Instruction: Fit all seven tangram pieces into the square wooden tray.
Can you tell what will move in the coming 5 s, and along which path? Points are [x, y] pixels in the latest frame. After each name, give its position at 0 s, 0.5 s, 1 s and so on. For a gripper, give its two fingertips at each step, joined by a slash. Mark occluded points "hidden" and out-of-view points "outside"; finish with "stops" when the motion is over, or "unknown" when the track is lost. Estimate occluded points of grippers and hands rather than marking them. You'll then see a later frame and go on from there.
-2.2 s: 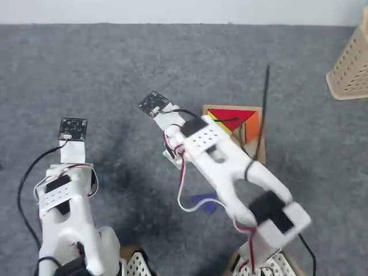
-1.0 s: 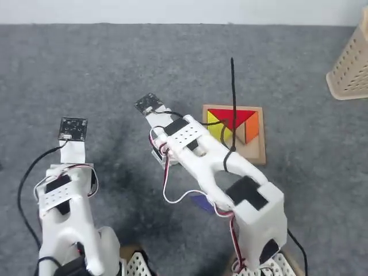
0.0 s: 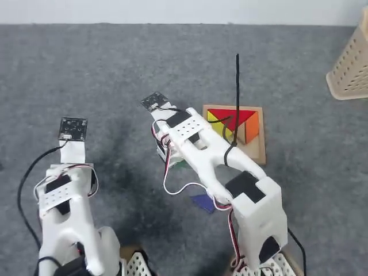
green square piece: [183, 159] [183, 164] hidden hidden hidden hidden hidden hidden hidden hidden [233, 144]
right gripper: [176, 162]/[191, 152] [176, 167]/[192, 157] [216, 150]/[231, 138] [235, 143]/[249, 130] [233, 146]/[246, 132] [232, 147]/[245, 133] [228, 151]/[240, 137] [227, 151]/[239, 137] [227, 152]/[241, 137] [231, 152]/[246, 138] [233, 146]/[248, 134]

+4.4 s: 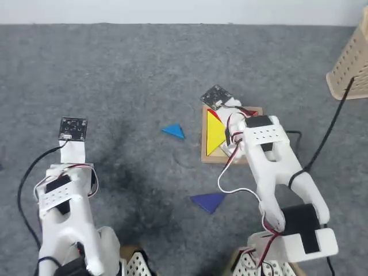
small light blue triangle: [174, 131] [174, 131] [174, 131] [173, 131] [172, 131] [169, 133] stops
right gripper: [231, 153]/[246, 139] [232, 148]/[247, 135] [226, 144]/[240, 132] [206, 142]/[219, 130] [187, 141]/[197, 128] [176, 141]/[185, 128] [181, 146]/[190, 132] [196, 154]/[204, 139] [223, 163]/[231, 147] [187, 150]/[195, 135] [167, 146]/[174, 129]

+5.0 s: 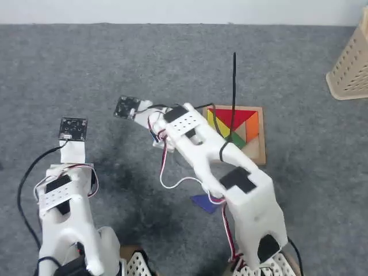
small light blue triangle: [167, 133] hidden hidden [183, 150] hidden hidden hidden hidden [220, 152] [220, 152] hidden
dark purple triangle: [209, 201] [209, 201] [209, 201] [209, 201] [209, 201] [209, 201] [209, 201] [209, 201] [209, 201] [202, 193] [194, 184]
right gripper: [167, 146]/[174, 129] [169, 146]/[174, 132] [173, 148]/[177, 136] [185, 154]/[189, 142] [213, 156]/[216, 144] [217, 157]/[219, 145] [220, 166]/[221, 153] [221, 186]/[222, 173] [222, 206]/[222, 193] [213, 203]/[216, 190] [206, 186]/[212, 176]

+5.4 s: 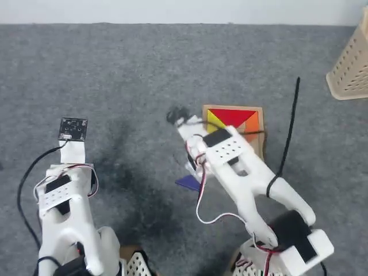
dark purple triangle: [193, 183] [191, 181] [190, 180] [188, 182] [189, 181] [189, 183] [190, 186] [191, 186] [192, 186] [193, 185] [212, 175]
right gripper: [198, 174]/[208, 167] [190, 174]/[201, 171] [184, 173]/[195, 174] [183, 172]/[195, 173] [182, 172]/[195, 167] [181, 184]/[196, 174] [182, 188]/[198, 177] [183, 189]/[198, 178] [185, 188]/[199, 177] [186, 187]/[199, 176] [204, 176]/[218, 169]

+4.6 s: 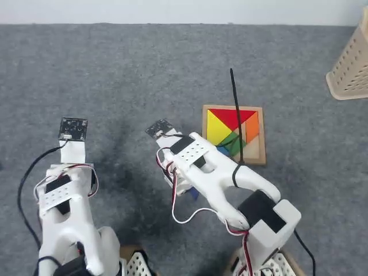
dark purple triangle: [193, 185] [216, 173] [240, 161] [253, 153] [252, 151] stops
left gripper: [79, 191]/[86, 191] [79, 191]/[86, 191] [79, 191]/[86, 191] [79, 191]/[86, 191] [79, 191]/[86, 191] [79, 191]/[86, 191] [79, 191]/[86, 191] [72, 190]/[79, 190] [83, 199]/[90, 199] [79, 201]/[86, 201] [79, 201]/[86, 201]
right gripper: [186, 187]/[199, 176] [208, 174]/[222, 167] [231, 160]/[246, 158] [244, 150]/[260, 152] [243, 146]/[260, 149] [243, 143]/[260, 147] [246, 146]/[264, 144] [255, 186]/[266, 182] [253, 198]/[260, 195] stops

